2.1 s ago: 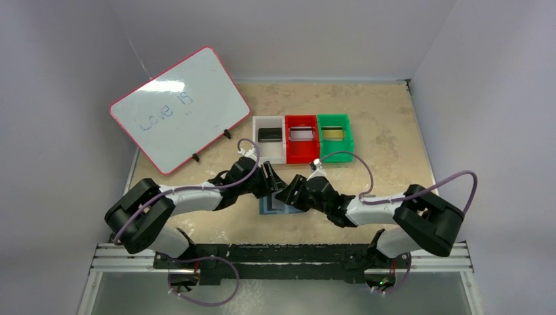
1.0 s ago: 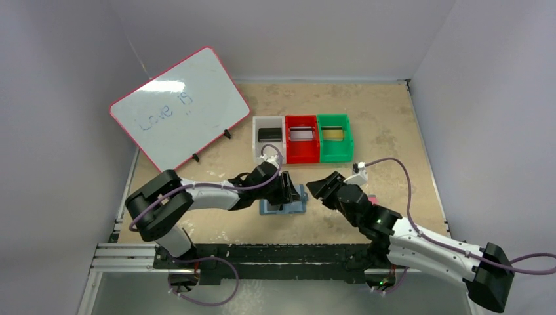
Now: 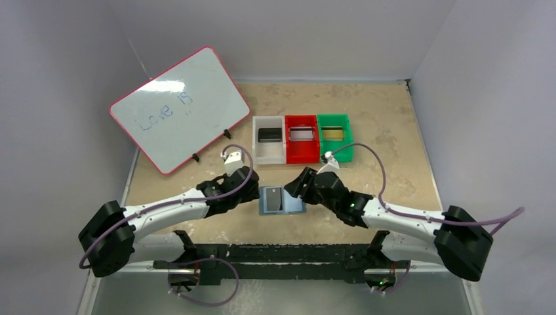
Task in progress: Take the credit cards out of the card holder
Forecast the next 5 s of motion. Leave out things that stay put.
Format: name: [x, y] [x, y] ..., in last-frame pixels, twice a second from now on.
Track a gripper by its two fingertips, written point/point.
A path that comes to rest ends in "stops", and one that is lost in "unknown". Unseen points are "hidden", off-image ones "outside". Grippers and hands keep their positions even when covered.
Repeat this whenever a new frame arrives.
robot's left gripper: [247, 191]/[257, 188] [258, 191]/[267, 189] [264, 199]/[270, 197] [265, 200]/[268, 200] [266, 198]/[266, 198] [266, 197]/[266, 197] [263, 198]/[265, 198] [264, 194]/[268, 193] [267, 194]/[270, 194] stops
robot's right gripper: [285, 185]/[295, 189] [275, 193]/[282, 195] [276, 194]/[280, 196] [277, 195]/[280, 196] [280, 194]/[280, 194] [279, 195]/[280, 195] [276, 194]/[281, 195] [279, 193]/[283, 195] stops

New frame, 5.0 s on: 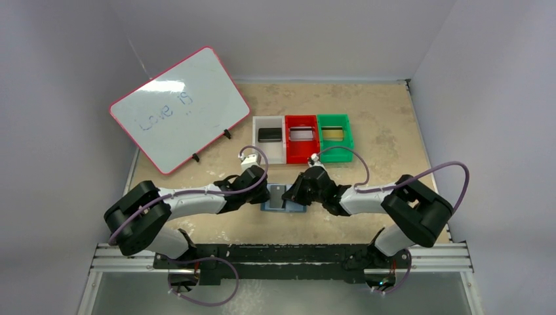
robot's left gripper: [269, 195]/[270, 195] [269, 194]/[269, 194] [267, 194]/[268, 194] [263, 191]/[266, 190] [267, 193]/[268, 193] [265, 193]/[265, 193] [262, 193]/[263, 193] [261, 194]/[262, 194] stops

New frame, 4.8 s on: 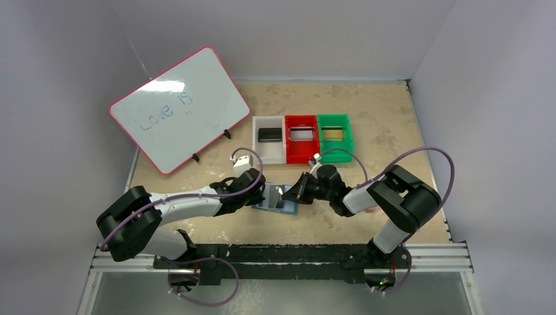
black credit card: [276, 197] [276, 197] [276, 197] [277, 197] [278, 197] [282, 197] [282, 195] [292, 185] [292, 176] [288, 169] [282, 161]
robot's left gripper: [261, 194]/[261, 194] [264, 191]/[266, 190] [266, 197]/[267, 197] [266, 197]/[266, 197] [266, 197]/[266, 197] [265, 196]/[265, 196] [265, 196]/[265, 196] [260, 197]/[261, 197] [244, 177]/[255, 174] [197, 161]/[217, 152] [174, 165]/[195, 154]
robot's right gripper: [281, 195]/[281, 195] [281, 196]/[281, 196] [281, 195]/[282, 195] [280, 193]/[281, 194] [282, 194]/[282, 194] [286, 195]/[286, 195] [285, 193]/[285, 193] [295, 184]/[295, 184] [302, 172]/[302, 172] [292, 169]/[292, 169] [286, 162]/[286, 162]

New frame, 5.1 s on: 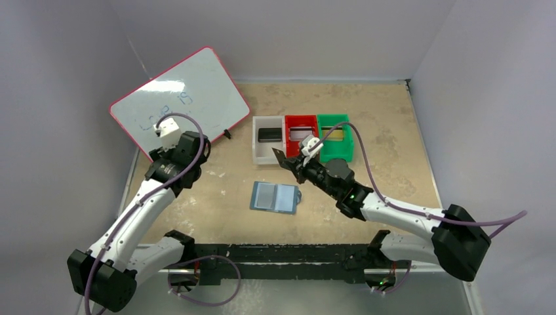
black credit card: [281, 159] hidden hidden hidden hidden hidden hidden [270, 135] stops
robot's right gripper: [284, 158]/[284, 158] [271, 137]/[271, 137] [268, 135]/[268, 135] [270, 126]/[270, 126] [269, 126]/[269, 126] [268, 127]/[268, 126] [267, 132]/[269, 126] [266, 126]/[271, 118] [272, 149]/[292, 149] [254, 190]/[272, 192] [259, 192]/[274, 194]

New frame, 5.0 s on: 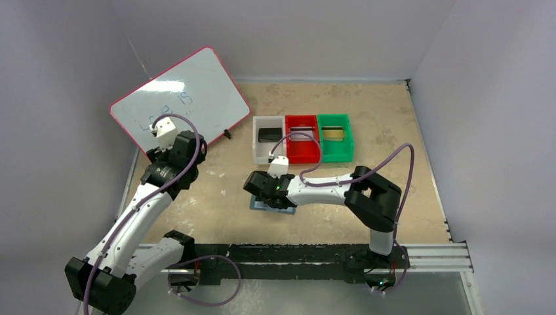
robot's left gripper: [168, 165]/[189, 153] [169, 165]/[189, 153] [169, 165]/[189, 154] [169, 165]/[189, 153] [169, 165]/[189, 153] [169, 165]/[189, 153] [170, 165]/[190, 154] [174, 165]/[194, 154] [214, 167]/[230, 160] [252, 189]/[265, 184] [257, 190]/[269, 185]
robot's right gripper: [259, 192]/[274, 194] [263, 191]/[266, 191] [253, 190]/[271, 190] [255, 191]/[272, 191] [254, 191]/[271, 191] [258, 193]/[266, 193] [263, 192]/[263, 192] [264, 192]/[264, 192] [272, 191]/[272, 191] stops

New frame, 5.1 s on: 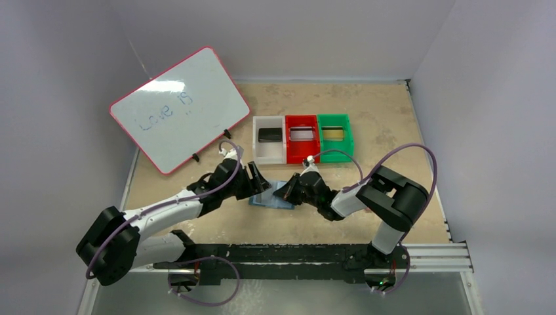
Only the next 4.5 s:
robot's left gripper: [257, 190]/[269, 185] [261, 193]/[272, 189] [265, 194]/[274, 191] [274, 192]/[282, 190] [287, 198]/[296, 197] [259, 176]/[270, 173] [251, 184]/[261, 181] [256, 187]/[265, 184] [257, 189]/[266, 187] [258, 193]/[263, 192]
robot's right gripper: [273, 192]/[273, 192] [273, 192]/[273, 192] [274, 191]/[275, 191] [289, 186]/[293, 188] [303, 181]/[309, 185] [298, 184]/[305, 187] [274, 181]/[279, 182] [268, 191]/[272, 192] stops

